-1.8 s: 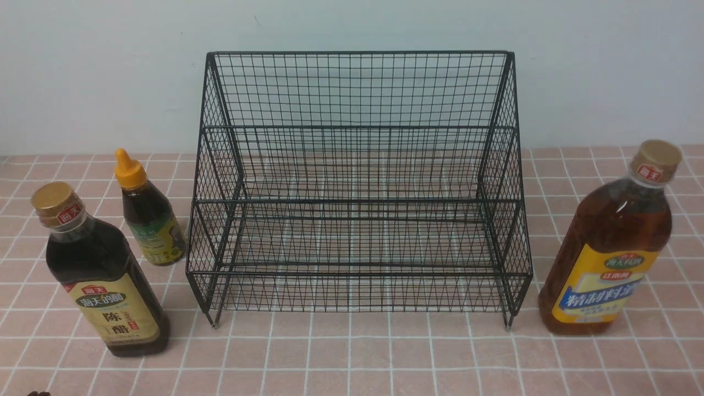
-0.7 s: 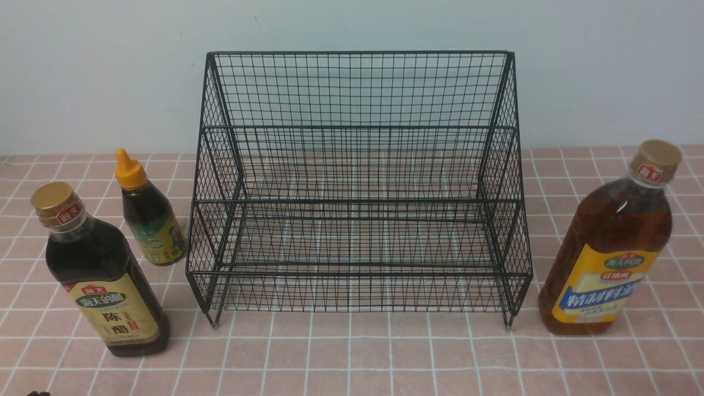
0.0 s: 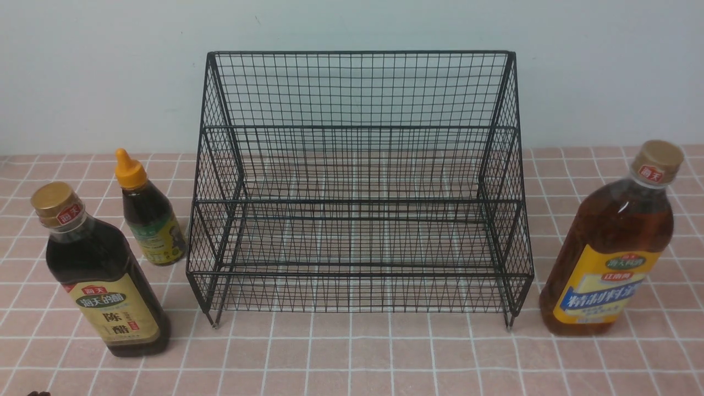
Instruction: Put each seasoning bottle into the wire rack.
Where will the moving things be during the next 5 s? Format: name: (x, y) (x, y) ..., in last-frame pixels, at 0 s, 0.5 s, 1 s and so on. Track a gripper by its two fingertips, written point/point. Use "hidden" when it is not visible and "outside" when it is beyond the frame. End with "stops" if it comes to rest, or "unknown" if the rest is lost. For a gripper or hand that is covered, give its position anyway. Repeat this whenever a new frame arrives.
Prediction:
amber cooking wine bottle: (611, 244) (611, 244) (611, 244) (611, 244) (611, 244) (660, 145) (589, 33) (491, 22) (479, 57) (484, 91) (474, 121)
right gripper: outside outside (682, 249)/(688, 168) (630, 167)/(685, 135) (606, 149)/(663, 138) outside outside outside outside (466, 3)/(485, 0) (442, 31)/(466, 14)

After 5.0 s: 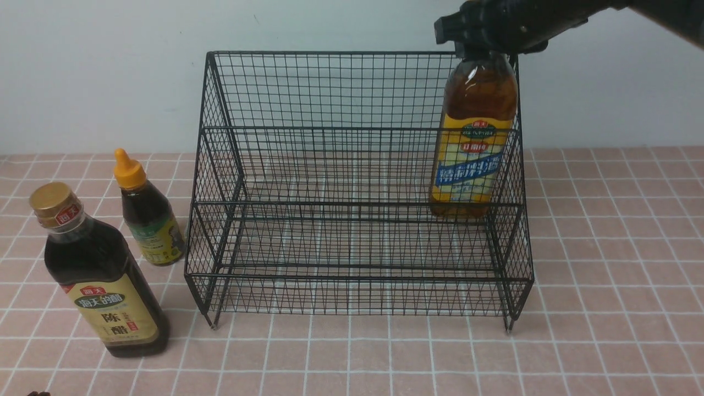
left gripper: (33, 393)/(45, 393) (33, 393)/(45, 393) (33, 393)/(45, 393) (33, 393)/(45, 393) (33, 393)/(45, 393) (33, 393)/(45, 393) (33, 393)/(45, 393) (33, 388)/(46, 389) (34, 374)/(47, 376) outside (24, 188)/(53, 261)

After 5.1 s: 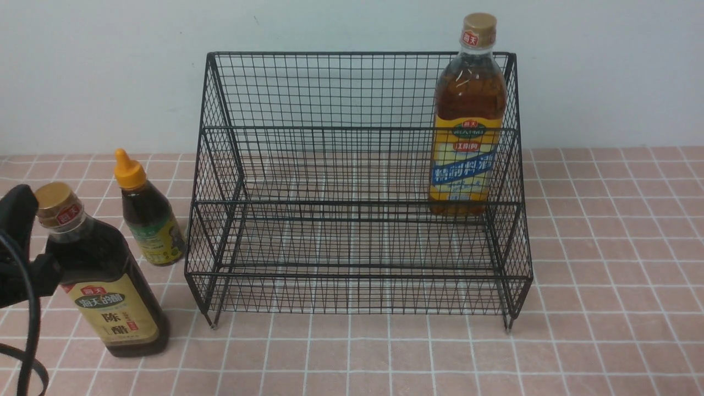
dark vinegar bottle: (102, 275) (102, 275) (102, 275) (133, 156) (185, 81) (232, 111) (219, 131) (224, 149) (232, 164) (241, 172) (245, 173)
left gripper: (24, 188)/(53, 261) (39, 196)/(76, 239) (54, 204)/(100, 217) outside outside (212, 8)/(245, 23) (199, 24)/(231, 41) (205, 45)/(234, 63) (219, 45)/(242, 73) (143, 21)/(167, 48) (83, 80)/(112, 108)

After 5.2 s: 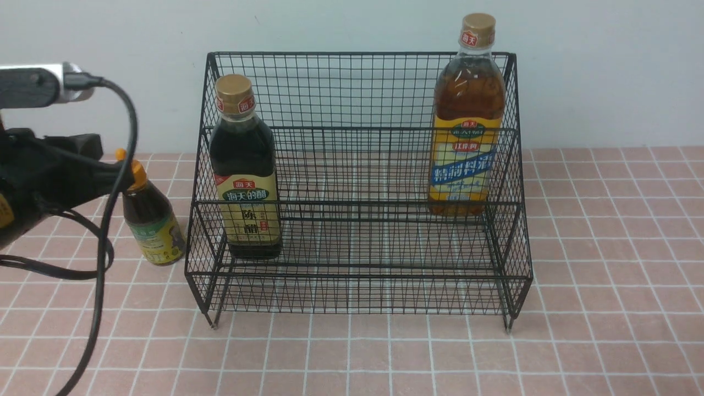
small sauce bottle with orange cap: (148, 213) (148, 213) (148, 213) (148, 213) (148, 213) (148, 213) (148, 213) (135, 203) (113, 179) (139, 173) (284, 192)
left gripper: (92, 140)/(123, 173) (37, 158)/(53, 190) (1, 176)/(21, 224) (42, 169)/(71, 227) (92, 156)/(122, 214) (74, 129)/(128, 128) (95, 143)/(143, 139) (94, 150)/(132, 146) (61, 114)/(110, 108) (76, 95)/(138, 84) (253, 126)/(301, 123)

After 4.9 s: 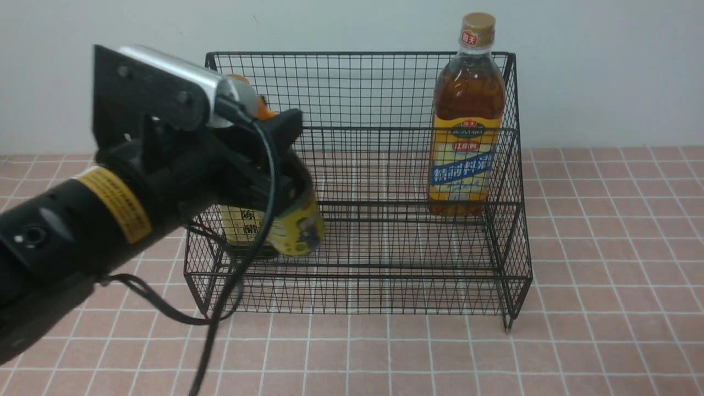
small sauce bottle with orange cap: (280, 187) (309, 222) (307, 245) stops
left gripper: (248, 119)/(296, 116) (292, 173)/(333, 168) (285, 202)/(328, 201) (154, 139)/(234, 135) (49, 88)/(158, 82) outside outside (6, 346)/(20, 348) (34, 392)/(47, 392) (46, 393)/(58, 393) (51, 394)/(63, 394)

